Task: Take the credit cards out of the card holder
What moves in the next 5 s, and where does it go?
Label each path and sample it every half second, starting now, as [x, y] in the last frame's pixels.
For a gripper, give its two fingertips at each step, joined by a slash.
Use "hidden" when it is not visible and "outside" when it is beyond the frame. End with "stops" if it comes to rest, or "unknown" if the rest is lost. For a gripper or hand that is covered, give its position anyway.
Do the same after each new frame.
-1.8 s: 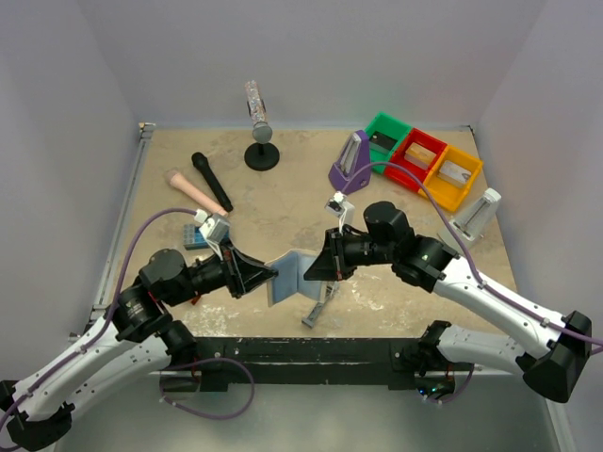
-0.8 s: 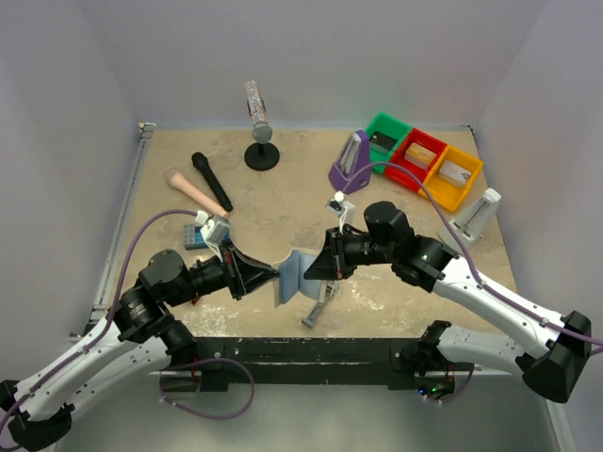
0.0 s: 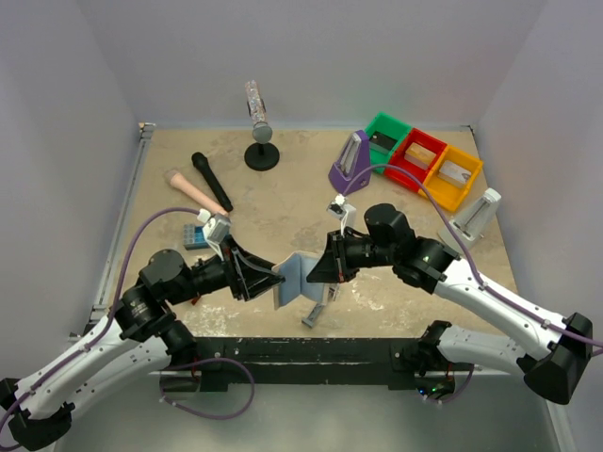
beige card holder with blue sleeves: [301, 279] [302, 280] [301, 281] [300, 283] [300, 283] [300, 283] [299, 284] [297, 284] [294, 280] [298, 263] [301, 264]
silver credit card: hidden hidden hidden hidden [289, 282] [290, 283] [288, 284] [285, 285] [283, 281] [288, 264] [291, 263]
robot's left gripper: [279, 267]/[285, 276] [283, 268]/[286, 272] [285, 268]/[285, 268] [283, 269]/[283, 269] [280, 270]/[280, 270] [280, 271]/[280, 271] [283, 270]/[289, 280] [287, 273]/[287, 273] [278, 266]/[279, 266] [283, 247]/[283, 247] [286, 246]/[286, 246]
robot's right gripper: [308, 277]/[309, 277] [309, 277]/[310, 277] [311, 277]/[311, 277] [307, 278]/[315, 273] [303, 278]/[317, 269] [308, 272]/[309, 272] [311, 275]/[311, 275] [314, 279]/[317, 277] [319, 262]/[334, 252] [302, 255]/[303, 254] [301, 255]/[302, 255]

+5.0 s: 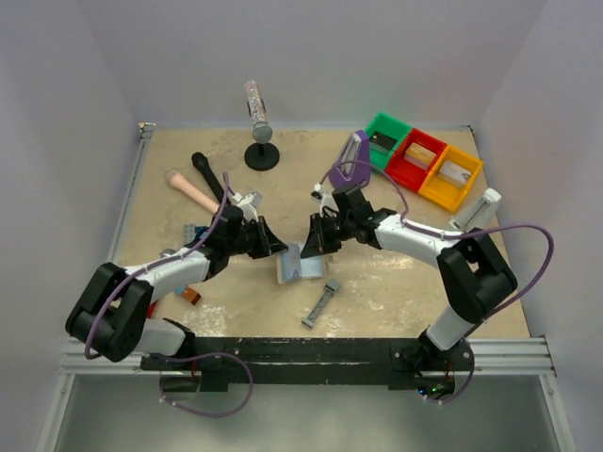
robot's left gripper: [285, 247]/[286, 247] [289, 246]/[290, 246] [276, 248]/[289, 245] [268, 249]/[282, 247] [281, 264]/[288, 263] [281, 263]/[287, 262] [281, 263]/[287, 262] [278, 266]/[286, 264] [279, 267]/[281, 266] stops
robot's right gripper: [302, 255]/[302, 255] [304, 261]/[305, 261] [306, 264]/[309, 264] [307, 265]/[311, 265] [304, 261]/[311, 262] [296, 262]/[303, 261] [297, 266]/[304, 266] [297, 268]/[303, 269] [295, 265]/[301, 265] stops

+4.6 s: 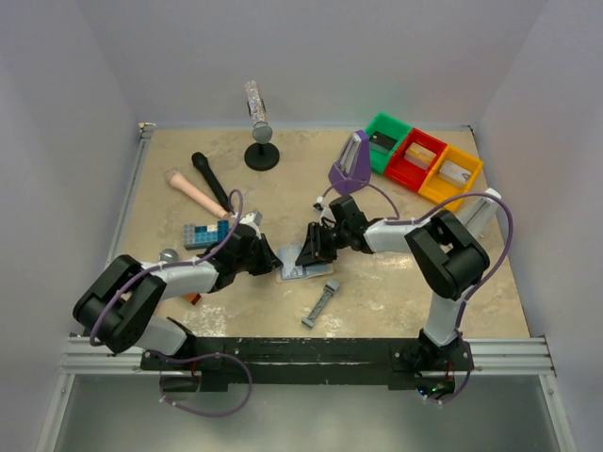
silver credit card: [294, 264] [296, 262] [297, 260] [300, 259] [301, 260] [304, 260] [305, 260] [306, 260] stops
robot's right gripper: [295, 264]/[301, 265] [296, 261]/[302, 263] [297, 258]/[302, 260] [292, 256]/[298, 257] [294, 258]/[299, 259] [296, 259]/[301, 260] [298, 258]/[303, 259] [301, 258]/[305, 259] [303, 257]/[306, 258] [306, 259]/[308, 259] [309, 260]/[309, 260]

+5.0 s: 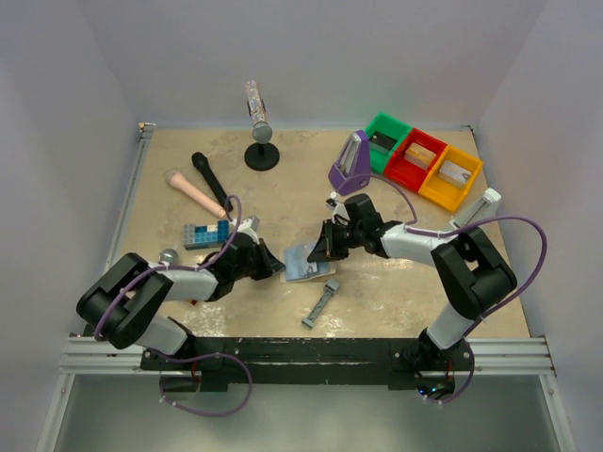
beige card holder with blue sleeves: [307, 262] [303, 265] [293, 268] [290, 269] stops
silver credit card: [310, 259] [310, 259] [313, 256] [319, 253] [316, 270] [313, 287] [309, 304] [307, 301] [306, 300] [297, 274] [281, 231]
robot's left gripper: [282, 266]/[282, 266] [276, 269]/[276, 269] [268, 273]/[268, 273] [257, 269]/[273, 267] [284, 252]/[294, 260] [291, 269]/[293, 281] [293, 277]/[294, 287] [295, 283]/[295, 290] [295, 289]/[295, 289] [292, 271]/[292, 271] [269, 226]/[269, 226]
robot's right gripper: [309, 260]/[309, 260] [310, 259]/[310, 259] [313, 257]/[313, 257] [320, 254]/[320, 254] [308, 282]/[308, 282] [312, 300]/[312, 300] [313, 305]/[313, 305] [310, 300]/[310, 300] [310, 301]/[310, 301] [318, 285]/[327, 272] [349, 280]/[362, 266]

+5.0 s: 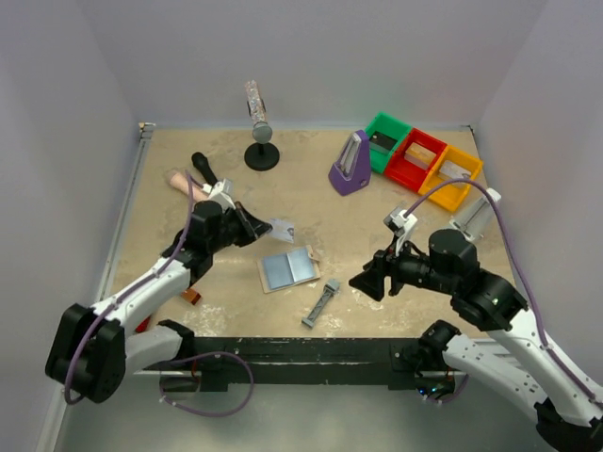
silver credit card: [281, 230] [276, 194] [270, 195] [271, 200] stops
robot's left gripper: [269, 226]/[269, 226] [266, 191]/[266, 191] [262, 189]/[262, 189] [259, 196]/[260, 195] [255, 199]/[262, 195] [240, 196]/[250, 190] [235, 261]/[258, 251] [244, 287]/[260, 278] [250, 283]/[266, 275] [253, 281]/[268, 273] [254, 280]/[269, 272]
robot's right gripper: [349, 280]/[362, 266] [345, 285]/[358, 273] [338, 286]/[350, 274] [336, 285]/[348, 274] [336, 285]/[348, 274] [331, 277]/[349, 267] [313, 266]/[332, 258] [305, 270]/[321, 265] [306, 270]/[323, 265] [309, 262]/[326, 256] [316, 260]/[323, 257]

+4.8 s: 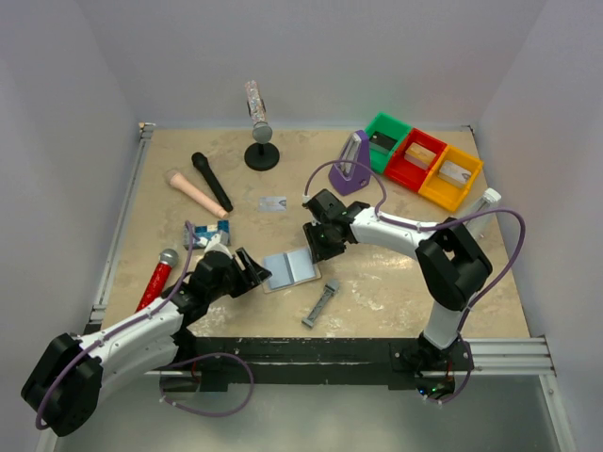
robot's left gripper: [254, 281]/[269, 273] [255, 279]/[270, 272] [257, 280]/[271, 272] [263, 278]/[277, 272] [266, 274]/[280, 269] [271, 275]/[284, 271] [277, 276]/[290, 272] [282, 275]/[294, 271] [273, 270]/[286, 267] [261, 266]/[275, 262] [261, 262]/[273, 259]
robot's right gripper: [315, 261]/[324, 258] [320, 258]/[320, 258] [326, 270]/[326, 270] [324, 274]/[324, 274] [323, 273]/[323, 273] [321, 270]/[321, 270] [320, 270]/[320, 270] [319, 270]/[319, 270] [321, 269]/[321, 269] [324, 262]/[324, 262] [321, 253]/[330, 251]

